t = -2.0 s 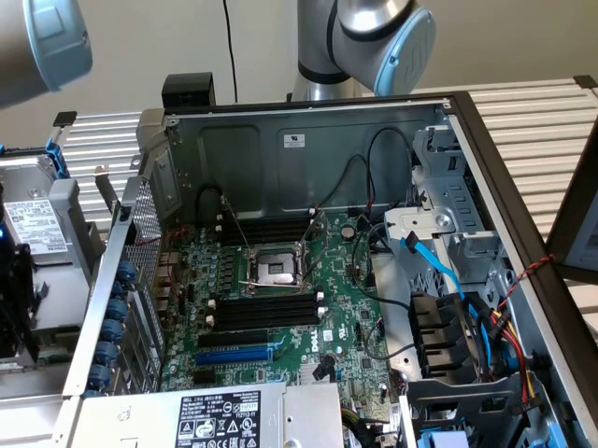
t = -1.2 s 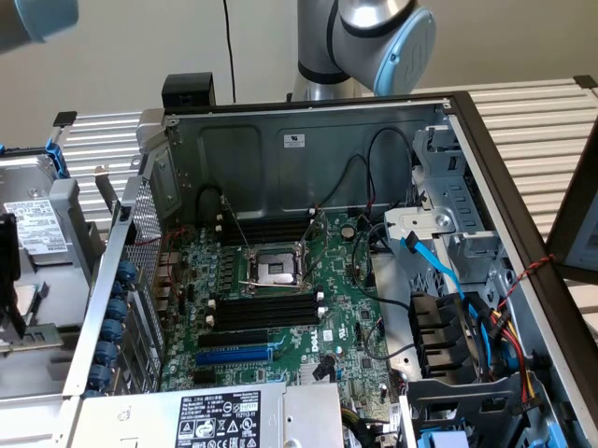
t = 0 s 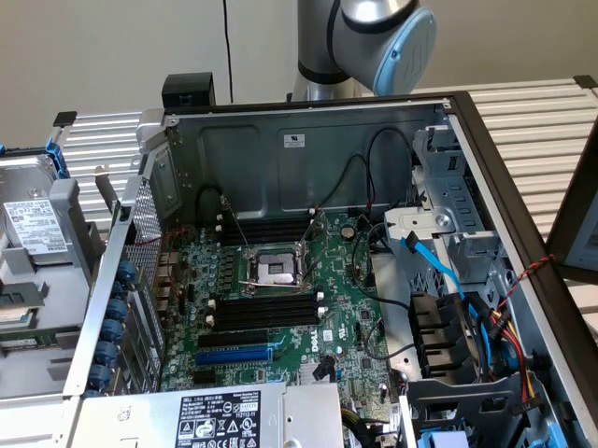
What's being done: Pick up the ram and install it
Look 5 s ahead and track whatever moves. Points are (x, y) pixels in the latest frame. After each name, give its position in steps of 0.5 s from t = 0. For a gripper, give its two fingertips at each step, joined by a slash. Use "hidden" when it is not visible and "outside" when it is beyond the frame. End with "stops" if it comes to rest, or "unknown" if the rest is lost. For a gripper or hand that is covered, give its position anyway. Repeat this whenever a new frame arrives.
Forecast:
green RAM stick: (0, 300) (0, 269) (0, 259) (0, 243) hidden hidden hidden hidden (0, 191) (2, 187) (5, 179)

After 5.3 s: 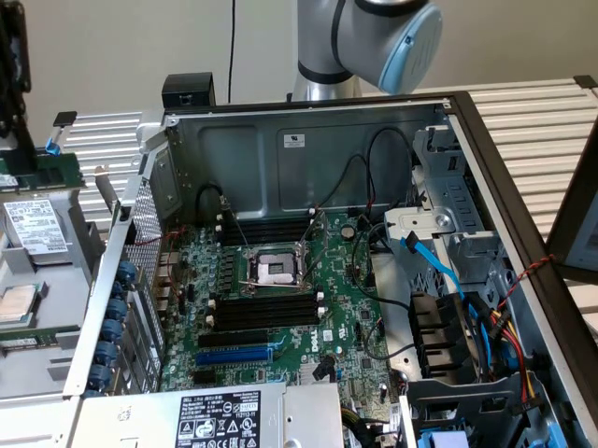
green RAM stick: (7, 175) (31, 172) (60, 169) (84, 168) (105, 166) (133, 164) (160, 162) (184, 160) (205, 157) (222, 156) (223, 156)
black robot gripper: (23, 174)/(25, 169) (49, 171)/(51, 166) (78, 168)/(80, 164) (103, 166)/(105, 161) (123, 164)/(125, 160) (152, 162)/(154, 158) (179, 160)/(180, 155) (205, 158)/(206, 153) (227, 156)/(227, 151) (243, 155)/(243, 150) (245, 155)/(245, 150)

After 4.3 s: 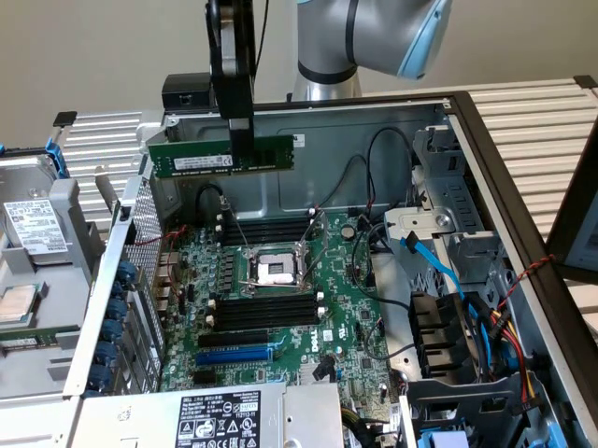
green RAM stick: (221, 156) (223, 156) (227, 158) (238, 164) (258, 172) (267, 181) (273, 189) (272, 198) (271, 206) (270, 215) (269, 223)
black robot gripper: (243, 155)/(243, 150) (244, 155)/(244, 150) (248, 157)/(248, 152) (258, 162)/(258, 157) (278, 170)/(278, 165) (287, 179)/(287, 175) (292, 188)/(292, 184) (291, 197)/(291, 193) (289, 206)/(289, 202) (287, 215)/(287, 210) (286, 224)/(286, 219)

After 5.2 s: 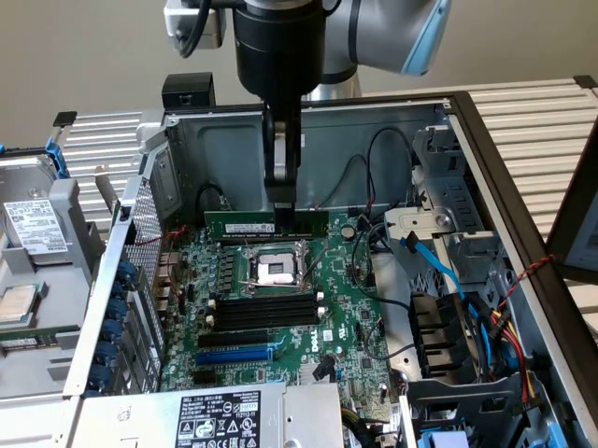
green RAM stick: (266, 226) (262, 227) (261, 228) (262, 230) (262, 239) (263, 248) (264, 257) (264, 266) (265, 274) (265, 280) (265, 286)
black robot gripper: (284, 227)/(284, 222) (279, 227)/(279, 223) (278, 228)/(278, 224) (278, 230)/(278, 225) (278, 239)/(278, 234) (278, 248)/(278, 243) (279, 257)/(279, 252) (279, 266)/(279, 261) (280, 274)/(280, 269) (280, 280)/(280, 275) (281, 286)/(281, 282)

